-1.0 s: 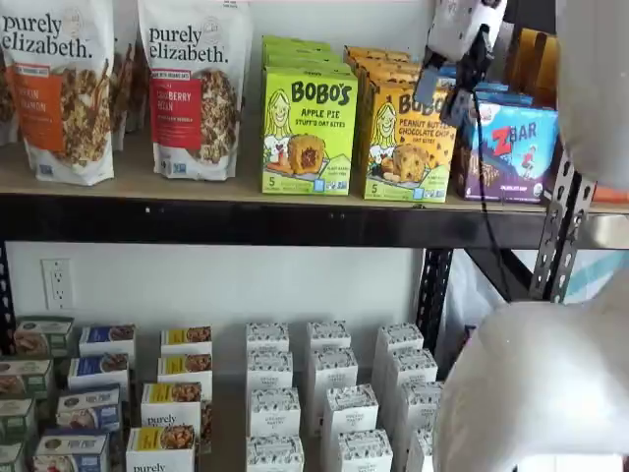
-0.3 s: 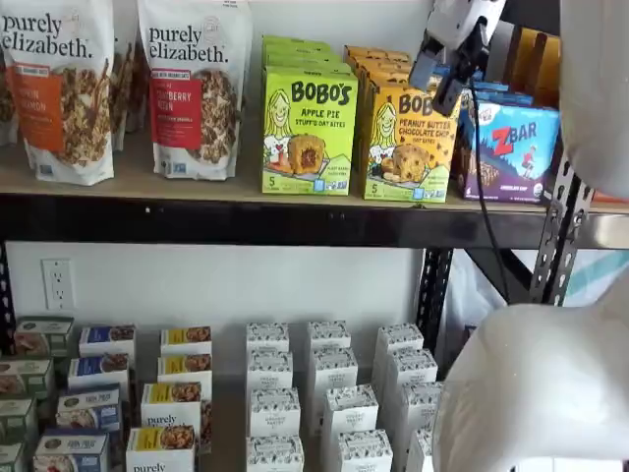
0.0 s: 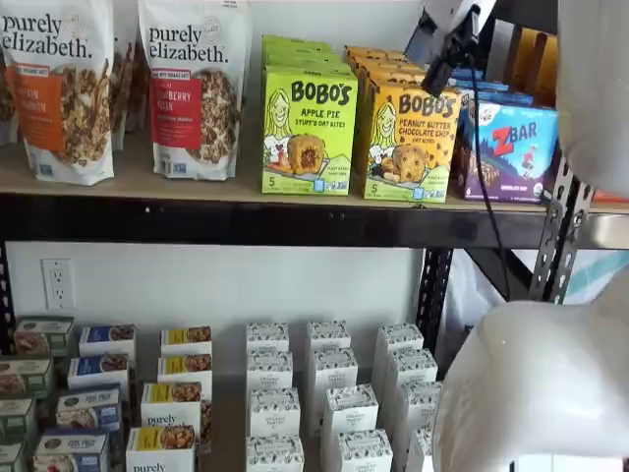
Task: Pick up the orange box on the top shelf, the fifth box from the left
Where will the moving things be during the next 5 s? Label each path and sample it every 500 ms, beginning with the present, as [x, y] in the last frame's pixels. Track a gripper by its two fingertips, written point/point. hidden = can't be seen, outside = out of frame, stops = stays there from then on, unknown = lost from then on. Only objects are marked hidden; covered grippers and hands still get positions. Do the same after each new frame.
robot gripper: [413, 59]/[430, 93] [417, 57]/[433, 88] [415, 68]/[432, 97] [420, 87]/[439, 118] [428, 99]/[446, 130] [434, 106]/[448, 136] [435, 113]/[445, 136] [437, 120]/[442, 137] [437, 122]/[441, 137] [436, 120]/[439, 134] [438, 111]/[441, 125]

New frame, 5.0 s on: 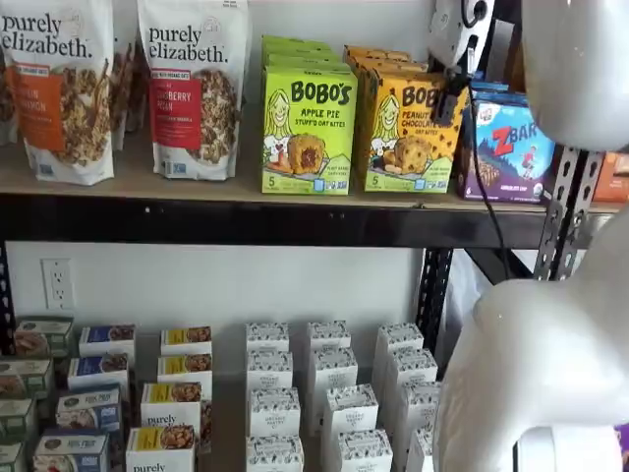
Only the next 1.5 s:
orange Bobo's peanut butter box: [413, 132] [428, 139] [450, 162] [466, 183]
robot gripper: [438, 111]/[441, 125] [455, 116]/[460, 129] [476, 135]/[482, 149] [492, 152]/[498, 167]

